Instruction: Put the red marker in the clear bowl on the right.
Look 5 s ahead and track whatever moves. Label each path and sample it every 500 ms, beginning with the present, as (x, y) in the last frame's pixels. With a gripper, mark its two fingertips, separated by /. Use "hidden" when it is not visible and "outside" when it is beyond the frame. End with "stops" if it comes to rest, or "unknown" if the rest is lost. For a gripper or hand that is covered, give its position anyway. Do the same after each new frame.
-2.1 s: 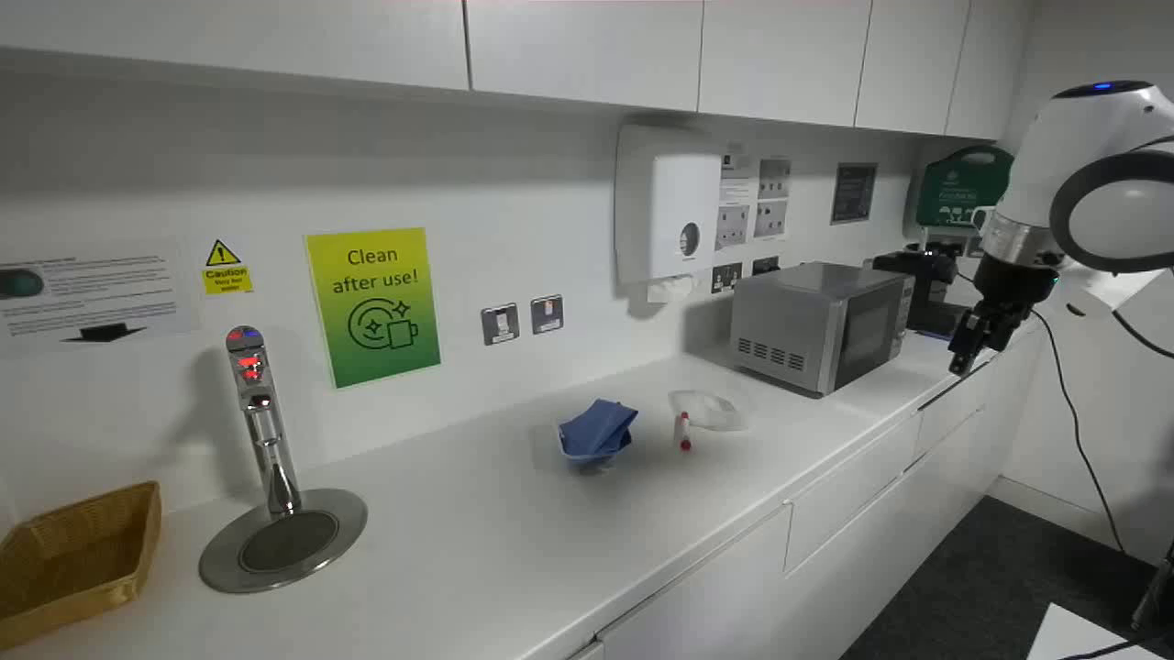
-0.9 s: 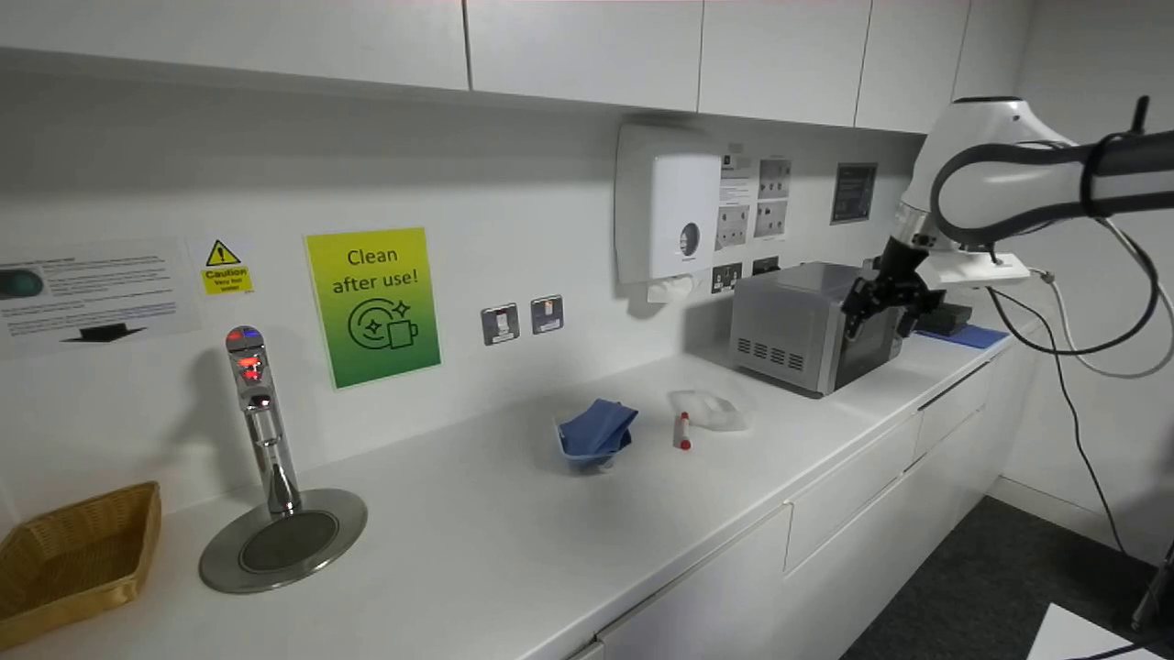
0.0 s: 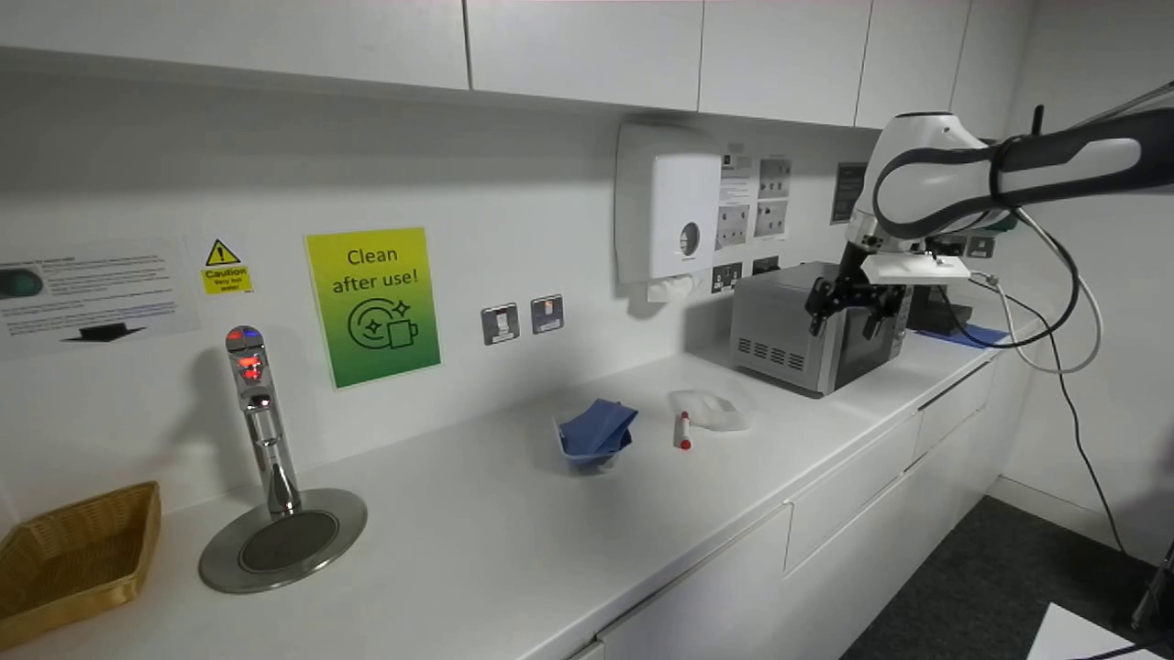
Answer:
gripper: (864, 337)/(816, 337) (809, 342)/(762, 336) (739, 369)/(695, 358) (736, 375)/(692, 364) (733, 393)/(689, 383) (726, 406)/(683, 397) (715, 413)/(674, 406) (705, 424)/(665, 418) (700, 429)/(661, 424) (697, 432)/(659, 426) (684, 430)/(668, 428)

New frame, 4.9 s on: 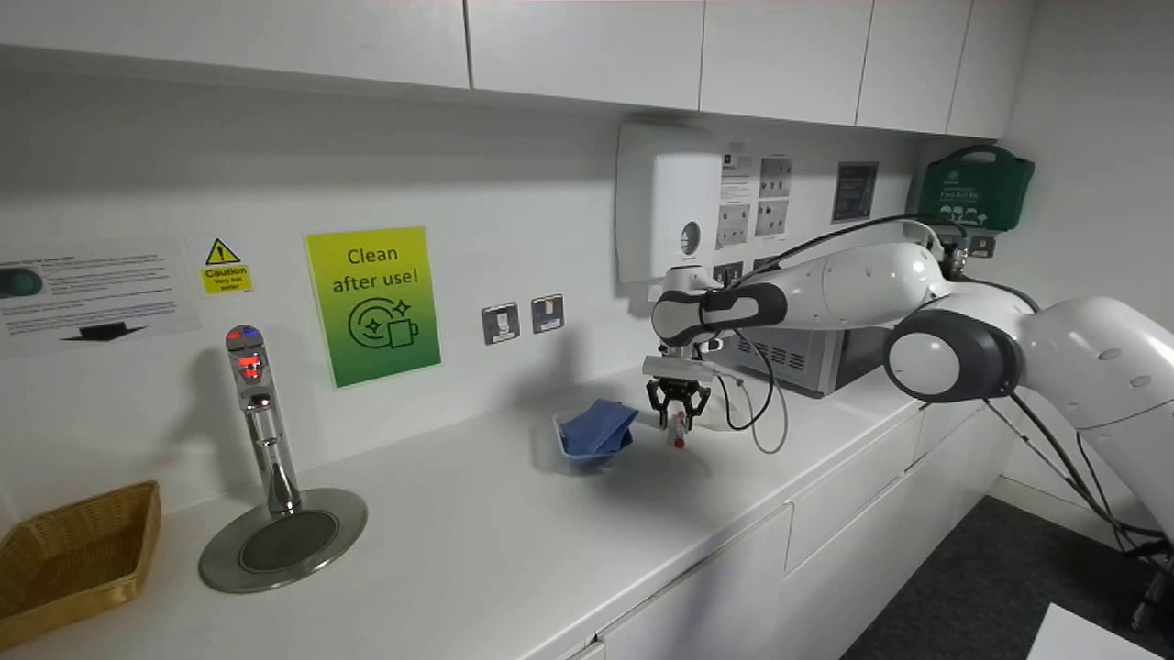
red marker: (681, 429) (673, 424) (668, 398) (707, 381) (748, 370) (740, 377) (734, 385) (736, 392) stops
gripper: (687, 431)/(665, 428) (679, 429)/(671, 427) (672, 402)/(663, 400) (712, 384)/(703, 384) (754, 373)/(745, 374) (751, 373)/(743, 375) (738, 386)/(729, 388) stops

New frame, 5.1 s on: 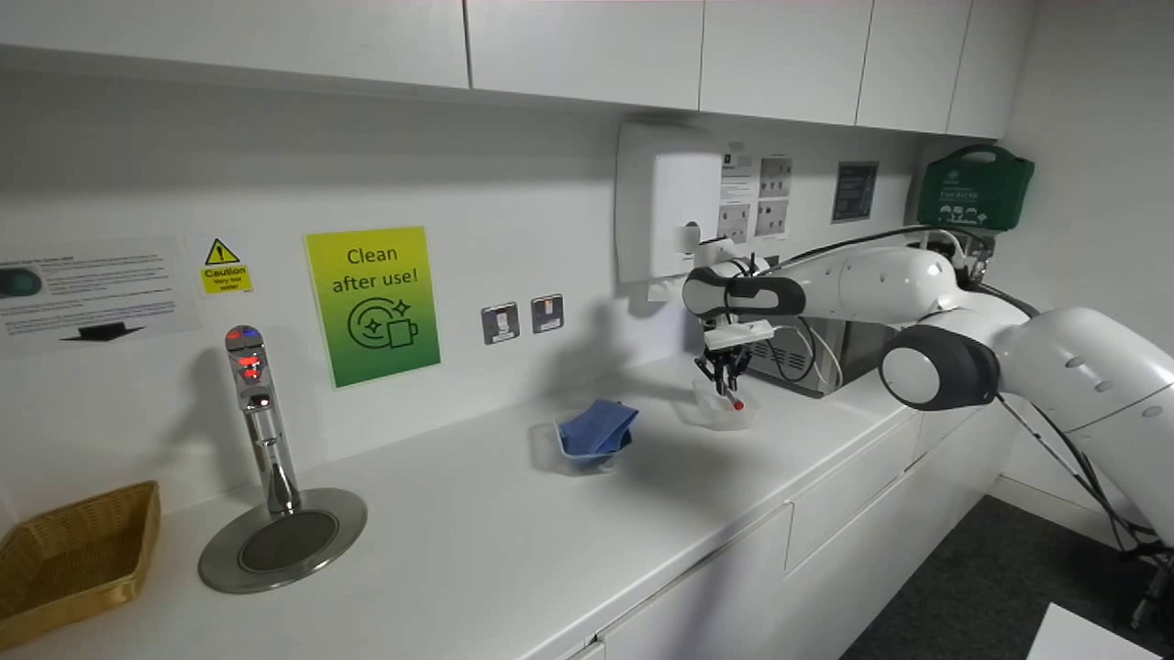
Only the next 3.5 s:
gripper: (732, 393)/(724, 395) (726, 402)/(718, 404) (725, 404)/(717, 405) (732, 401)/(709, 405) (731, 378)/(694, 384) (721, 361)/(682, 367) (711, 379)/(671, 386) (726, 395)/(685, 403)

